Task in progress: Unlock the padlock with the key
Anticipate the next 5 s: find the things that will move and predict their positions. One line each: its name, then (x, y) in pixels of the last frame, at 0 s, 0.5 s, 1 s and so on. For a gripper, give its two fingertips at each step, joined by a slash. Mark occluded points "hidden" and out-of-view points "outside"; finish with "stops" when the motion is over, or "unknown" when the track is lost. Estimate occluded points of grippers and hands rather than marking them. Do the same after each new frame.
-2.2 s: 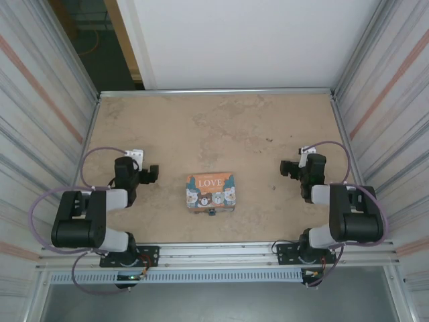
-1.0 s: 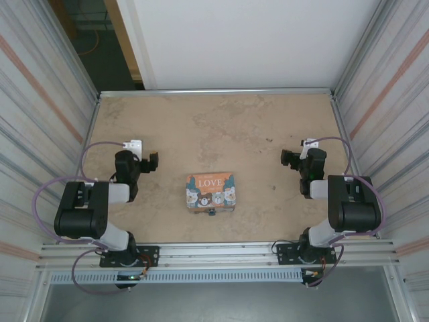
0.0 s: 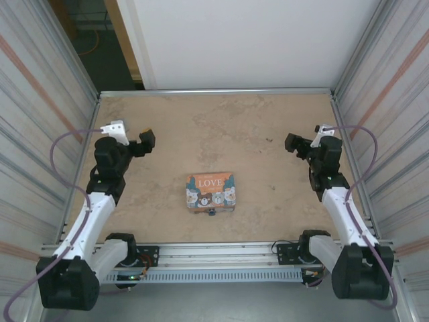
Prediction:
orange LOVE tin box: (210, 192) (210, 192) (210, 192) (211, 192) (212, 191) (212, 181) (212, 171) (212, 166) stops
small blue padlock: (212, 212) (212, 212) (212, 212) (212, 212) (213, 211) (210, 200) (207, 188) (206, 182) stops
robot's left gripper: (126, 133)/(149, 131) (147, 162)/(164, 155) (177, 188)/(193, 183) (186, 198)/(202, 192) (190, 198)/(206, 192) (188, 183)/(204, 176) (190, 167)/(205, 160) (192, 159)/(206, 151) (178, 149)/(193, 143) (163, 165)/(179, 163) (159, 173)/(176, 169)
robot's right gripper: (292, 135)/(314, 141) (261, 162)/(280, 166) (233, 186)/(253, 187) (221, 190)/(241, 192) (218, 188)/(234, 190) (216, 183)/(233, 185) (216, 172)/(232, 175) (216, 168)/(233, 172) (235, 161)/(255, 165) (269, 180)/(282, 184) (272, 186)/(277, 187)

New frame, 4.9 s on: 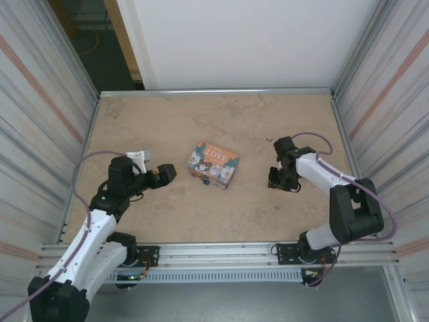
small metal key: (273, 188) (273, 188) (273, 188) hidden hidden hidden hidden hidden hidden (207, 165) (207, 165)
robot's left gripper: (159, 172)/(176, 169) (159, 173)/(176, 169) (159, 173)/(176, 169) (162, 170)/(178, 168) (191, 153)/(201, 156) (213, 154)/(221, 157) (217, 156)/(223, 158) (220, 155)/(220, 155) (208, 151)/(208, 151) (210, 159)/(210, 159) (210, 159)/(210, 159)
robot's right gripper: (272, 186)/(278, 188) (272, 187)/(275, 187) (274, 187)/(274, 187) (271, 179)/(271, 180) (246, 162)/(246, 162) (228, 164)/(228, 164) (222, 161)/(222, 161) (221, 162)/(221, 162) (224, 160)/(230, 160) (209, 166)/(213, 164) (210, 166)/(211, 166)

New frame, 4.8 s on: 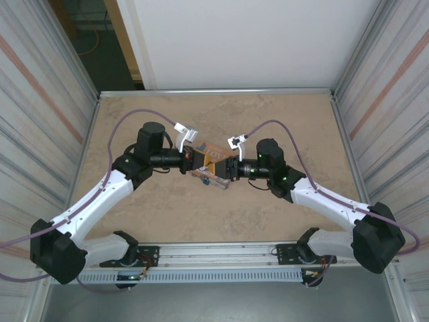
small metal key: (207, 165) (207, 165) (208, 163) (213, 162) (217, 161) (222, 160) (221, 161) (219, 161) (218, 162) (221, 163) (225, 165)
robot's left gripper: (210, 159)/(210, 159) (210, 159)/(210, 159) (198, 148)/(203, 152) (181, 168)/(191, 172) (186, 180)/(196, 184) (195, 177)/(206, 182) (198, 178)/(206, 181) (199, 177)/(206, 179) (202, 176)/(206, 178) (203, 176)/(206, 177) (207, 179)/(211, 179)
robot's right gripper: (209, 167)/(211, 165) (210, 166)/(210, 166) (211, 163)/(211, 163) (221, 165)/(221, 165) (225, 162)/(225, 162) (222, 162)/(222, 162) (220, 163)/(220, 163) (220, 163)/(220, 163) (219, 163)/(219, 163) (220, 163)/(220, 163) (227, 174)/(227, 174)

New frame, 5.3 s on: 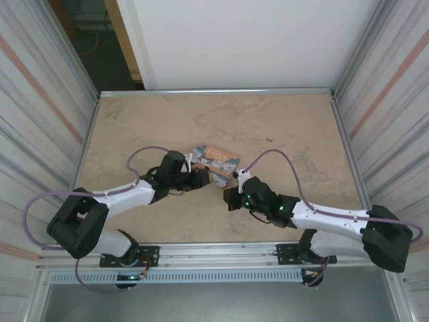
robot's left gripper: (208, 180)/(211, 180) (209, 180)/(212, 178) (209, 181)/(212, 179) (210, 181)/(212, 179) (209, 180)/(212, 178) (209, 179)/(211, 177) (208, 178)/(211, 176) (210, 179)/(213, 177) (213, 182)/(216, 180) (205, 181)/(211, 176) (189, 183)/(195, 177)
robot's right gripper: (223, 190)/(224, 190) (224, 194)/(224, 194) (221, 190)/(221, 190) (219, 186)/(219, 186) (217, 185)/(217, 185) (215, 183)/(215, 182) (213, 182)/(213, 181) (215, 182)/(215, 182) (219, 185)/(219, 185) (219, 185)/(219, 185) (215, 187)/(215, 187)

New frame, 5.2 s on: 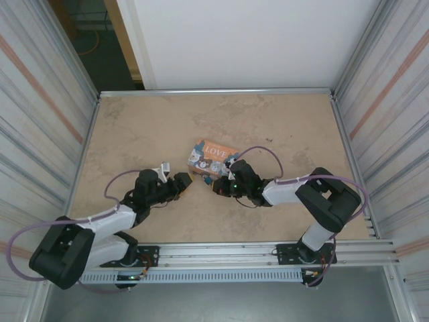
orange LOVE tin box: (213, 161) (211, 160) (210, 160) (210, 160) (210, 160) (208, 161) (206, 166) (204, 169) stops
small blue padlock: (208, 180) (205, 180) (204, 180) (204, 180) (204, 180) (204, 178) (200, 175) stops
small metal key: (211, 184) (208, 184) (207, 183) (207, 183) (206, 182) (207, 182) (204, 183) (202, 183) (202, 184) (202, 184) hidden
robot's left gripper: (189, 185)/(194, 179) (194, 186)/(198, 179) (200, 184)/(202, 179) (205, 181)/(206, 176) (205, 179)/(206, 177) (204, 178)/(204, 176) (199, 177)/(200, 176) (197, 180)/(197, 178) (197, 183)/(198, 181) stops
robot's right gripper: (212, 187)/(212, 187) (208, 186)/(209, 186) (208, 186)/(208, 186) (207, 186)/(207, 186) (207, 185)/(207, 186) (209, 186)/(216, 187) (209, 192)/(221, 183) (214, 191)/(223, 176) (212, 196)/(216, 182) (206, 191)/(209, 182) (204, 191)/(205, 184)

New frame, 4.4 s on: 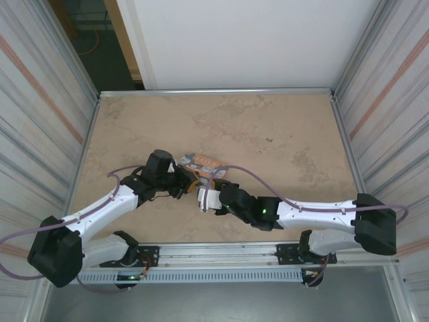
orange LOVE tin box: (202, 171) (203, 171) (204, 170) (204, 170) (204, 169) (204, 169) (206, 168) (211, 169) (213, 168) (217, 167) (222, 168)
small blue padlock: (198, 177) (199, 178) (199, 178) (199, 178) (199, 177) (201, 177) (206, 178) (213, 184) (216, 187) (221, 186) (230, 186)
small metal key: (202, 184) hidden hidden hidden hidden hidden (210, 184) (215, 189) (219, 191) (225, 189) (234, 189)
robot's left gripper: (198, 183)/(199, 181) (199, 183)/(199, 182) (199, 183)/(200, 182) (199, 182)/(200, 180) (199, 181)/(200, 179) (201, 181)/(202, 180) (205, 182)/(206, 180) (210, 188)/(211, 187) (211, 192)/(213, 188) (196, 188)/(203, 181) (186, 168)/(197, 165)
robot's right gripper: (209, 193)/(211, 183) (204, 191)/(206, 184) (203, 190)/(204, 185) (203, 186)/(203, 184) (203, 184)/(203, 184) (205, 185)/(205, 184) (209, 185)/(210, 185) (214, 192)/(215, 192) (216, 194)/(217, 194) (222, 192)/(222, 192) (234, 189)/(234, 189)

